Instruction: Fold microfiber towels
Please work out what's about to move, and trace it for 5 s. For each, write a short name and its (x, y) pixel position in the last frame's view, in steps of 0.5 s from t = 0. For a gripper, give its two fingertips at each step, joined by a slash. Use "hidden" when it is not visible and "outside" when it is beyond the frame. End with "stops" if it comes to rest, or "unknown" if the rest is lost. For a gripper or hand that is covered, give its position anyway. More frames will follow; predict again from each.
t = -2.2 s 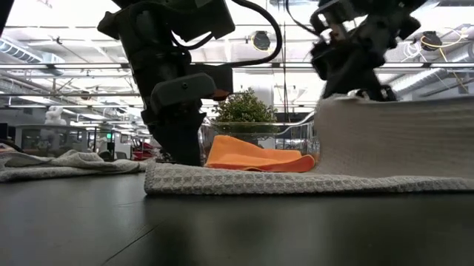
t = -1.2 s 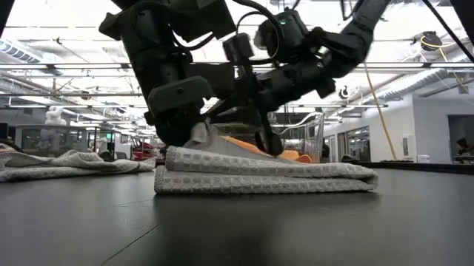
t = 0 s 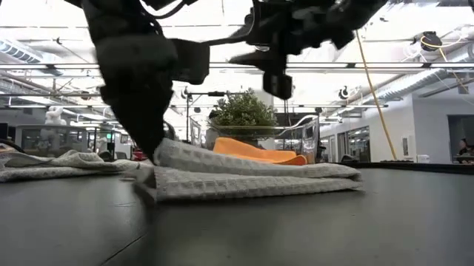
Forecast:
gray waffle towel with tag: (241, 174) (222, 176) (221, 176) (233, 179) (244, 180) (260, 177) (281, 175) (302, 175) (318, 175) (326, 175) (326, 175)
robot's left gripper: (163, 170)/(163, 170) (137, 174)/(137, 174) (163, 166)/(163, 166) outside (203, 150)/(204, 150) (173, 135)/(173, 134) (203, 161)/(203, 161) (211, 178)/(211, 178) (203, 178)/(203, 178) (241, 103)/(242, 103) (260, 152)/(260, 152)
robot's right gripper: (226, 45)/(228, 62) (280, 74)/(280, 90) (295, 173)/(294, 185) (334, 189)/(330, 196) (337, 191)/(332, 196) (350, 201)/(344, 203) (344, 191)/(340, 195) (334, 103)/(333, 111) (397, 161)/(391, 167) (388, 148)/(381, 155) (366, 147)/(362, 152)

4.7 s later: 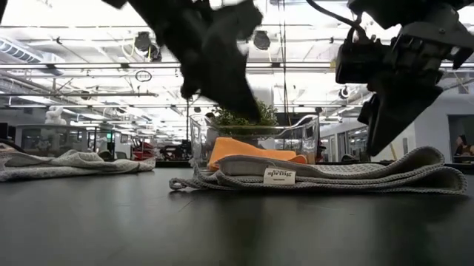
gray waffle towel with tag: (326, 175) (326, 175) (334, 177) (335, 177) (335, 177) (335, 177) (339, 168) (333, 176) (333, 176) (331, 175) (329, 175)
robot's left gripper: (259, 117)/(259, 117) (262, 161)/(262, 161) (248, 183)/(249, 183) (260, 175)/(262, 175) (261, 175)/(262, 174) (261, 175)/(262, 174) (260, 175)/(261, 175) (260, 175)/(261, 175) (260, 175)/(261, 175) (260, 175)/(262, 175) (222, 139)/(224, 138)
robot's right gripper: (376, 146)/(371, 153) (363, 151)/(360, 156) (377, 173)/(375, 178) (419, 130)/(415, 147) (455, 172)/(456, 183) (412, 176)/(418, 189) (353, 123)/(353, 134) (405, 152)/(410, 173) (390, 164)/(400, 188) (361, 165)/(371, 184) (363, 172)/(368, 180)

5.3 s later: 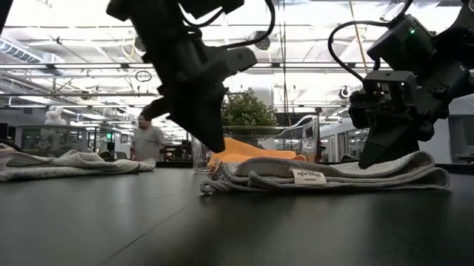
gray waffle towel with tag: (327, 174) (327, 174) (329, 174) (330, 174) (333, 174) (333, 173) (313, 162) (284, 135) (256, 98) (257, 110) (260, 136)
robot's left gripper: (221, 150)/(223, 149) (212, 164)/(229, 157) (212, 183)/(234, 175) (223, 184)/(245, 174) (229, 182)/(240, 177) (246, 173)/(247, 173) (248, 163)/(249, 163) (246, 85)/(246, 85) (232, 69)/(232, 69) (223, 89)/(223, 89) (226, 121)/(227, 121)
robot's right gripper: (361, 169)/(366, 178) (362, 167)/(367, 177) (359, 164)/(364, 175) (360, 164)/(364, 175) (365, 171)/(367, 176) (365, 175)/(365, 175) (340, 150)/(340, 150) (303, 101)/(303, 101) (270, 58)/(270, 58) (283, 84)/(283, 84) (295, 115)/(295, 115)

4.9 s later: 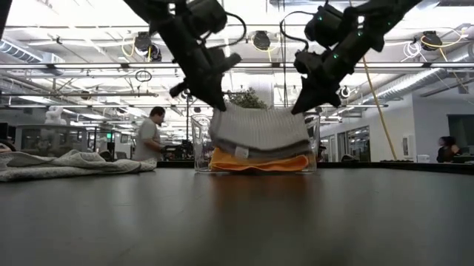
gray waffle towel with tag: (259, 133) (263, 143) (265, 148) stops
robot's left gripper: (225, 111)/(225, 111) (226, 133)/(227, 133) (221, 126)/(226, 124) (218, 80)/(221, 79) (195, 84)/(196, 84) (105, 92)/(108, 93) (50, 128)/(63, 132) (74, 145)/(89, 149) (68, 165)/(84, 166) (72, 172)/(88, 172) (83, 174)/(84, 174)
robot's right gripper: (295, 111)/(295, 111) (298, 120)/(299, 121) (296, 117)/(302, 122) (278, 88)/(279, 89) (273, 103)/(273, 103) (275, 68)/(275, 68) (274, 67)/(274, 67) (272, 64)/(272, 64) (272, 67)/(272, 67) stops

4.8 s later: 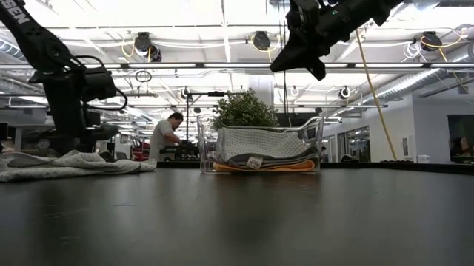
light gray waffle towel: (70, 166) (70, 166) (70, 166) (70, 166) (70, 166) (74, 163) (97, 145) (122, 126) (135, 127) stops
robot's left gripper: (78, 174)/(86, 173) (83, 170)/(84, 170) (76, 168)/(84, 168) (65, 167)/(77, 169) (63, 171)/(75, 172) (100, 153)/(101, 153) (145, 77)/(145, 76) (170, 10)/(170, 10) (178, 15)/(178, 15) stops
robot's right gripper: (272, 68)/(272, 68) (272, 68)/(272, 68) (272, 68)/(272, 68) (272, 68)/(272, 68) (272, 68)/(272, 68) (272, 68)/(272, 68) (272, 67)/(272, 67) (272, 63)/(272, 63) (251, 56)/(251, 57) (186, 66)/(188, 80) (171, 113)/(178, 118)

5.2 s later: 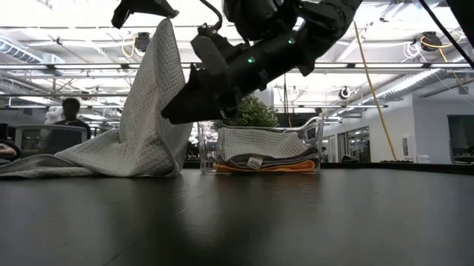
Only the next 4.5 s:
light gray waffle towel: (135, 127) (135, 127) (136, 126) (156, 111) (204, 78) (282, 87) (276, 85) (305, 80) (280, 85) (278, 89)
robot's left gripper: (177, 15)/(177, 15) (178, 14)/(178, 13) (178, 13)/(178, 13) (178, 12)/(178, 12) outside outside outside outside outside outside
robot's right gripper: (169, 117)/(176, 122) (159, 148)/(167, 153) (157, 146)/(159, 147) (176, 80)/(176, 80) outside outside outside outside outside outside

